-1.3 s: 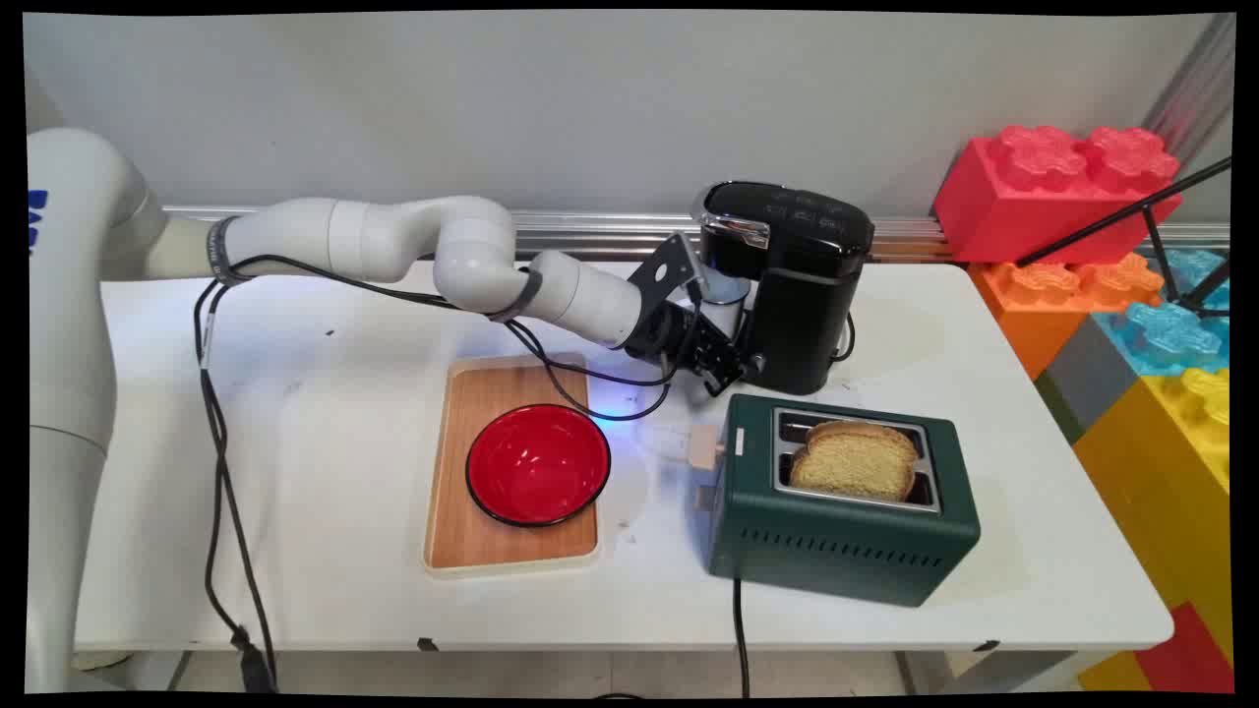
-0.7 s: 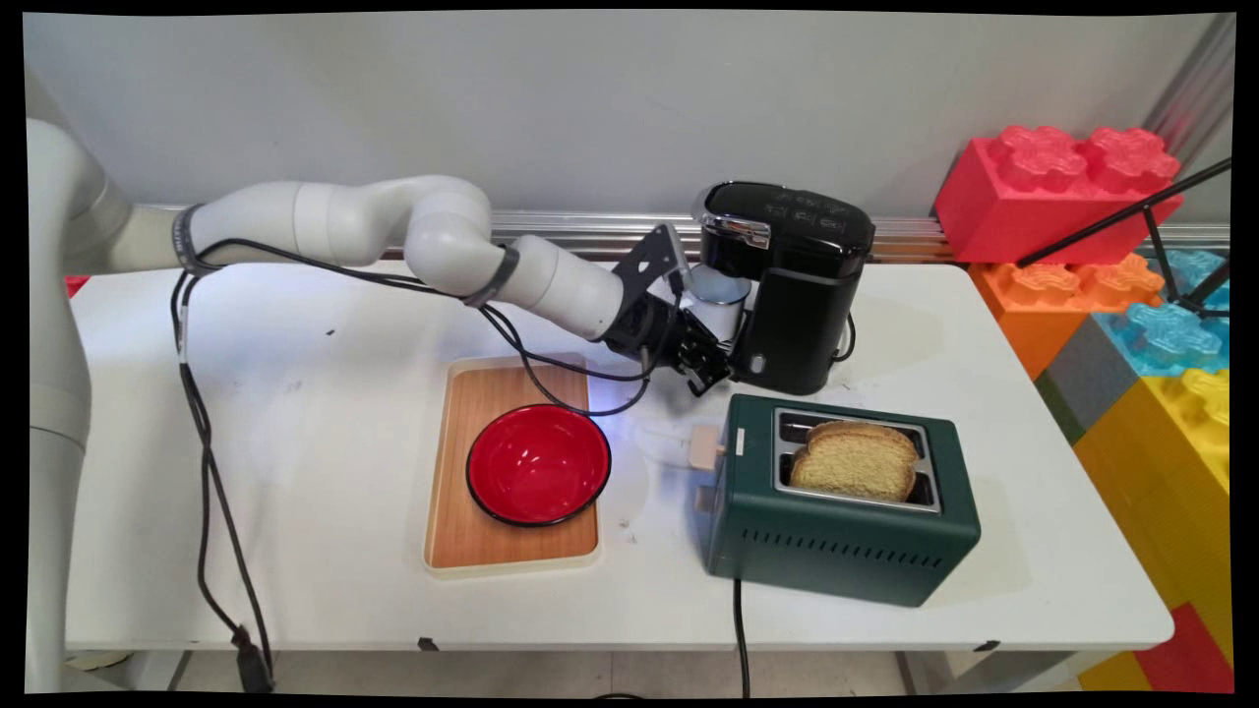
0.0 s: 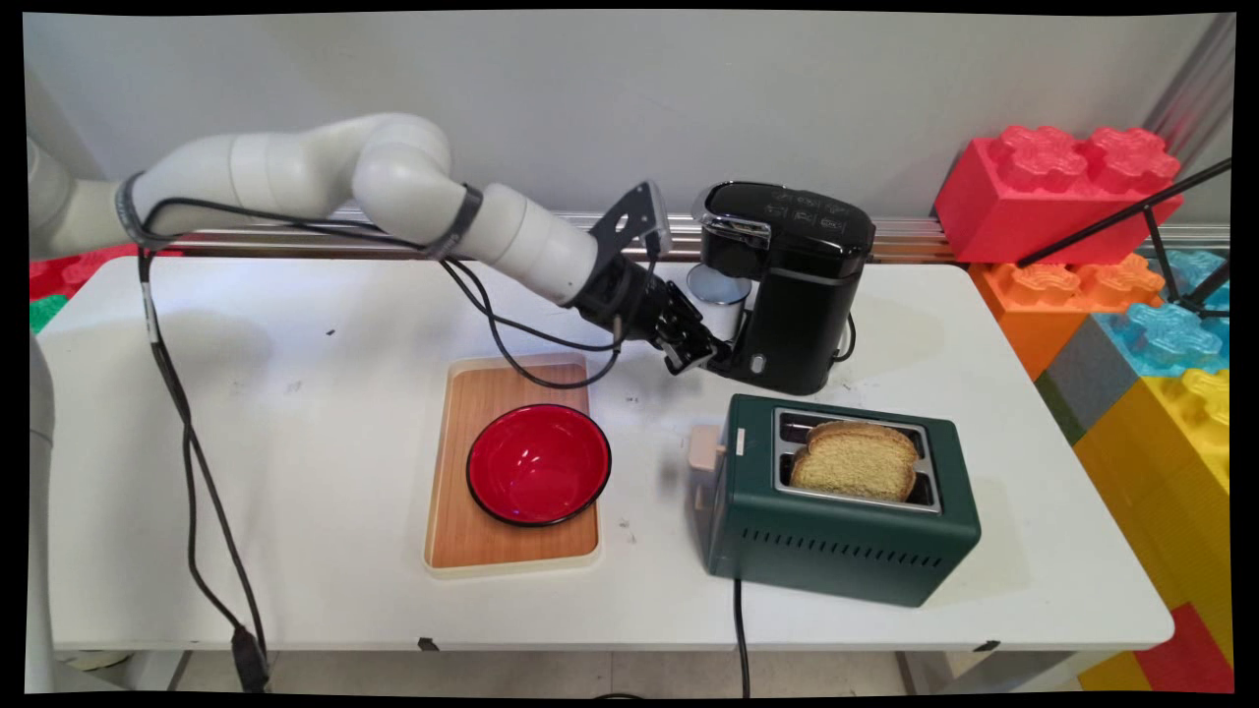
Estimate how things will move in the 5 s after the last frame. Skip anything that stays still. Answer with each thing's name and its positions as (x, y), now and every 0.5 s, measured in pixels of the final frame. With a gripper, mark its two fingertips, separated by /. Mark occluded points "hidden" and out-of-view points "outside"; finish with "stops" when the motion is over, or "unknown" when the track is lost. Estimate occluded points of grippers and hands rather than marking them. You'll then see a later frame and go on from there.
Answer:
black robot gripper: (722, 358)/(728, 350) (716, 352)/(722, 341) (701, 377)/(709, 365) (688, 406)/(696, 394) (694, 409)/(702, 397) (696, 416)/(704, 404) (698, 427)/(706, 415) (704, 434)/(712, 422) (708, 439)/(716, 427) (703, 450)/(711, 438) (705, 463)/(712, 451)

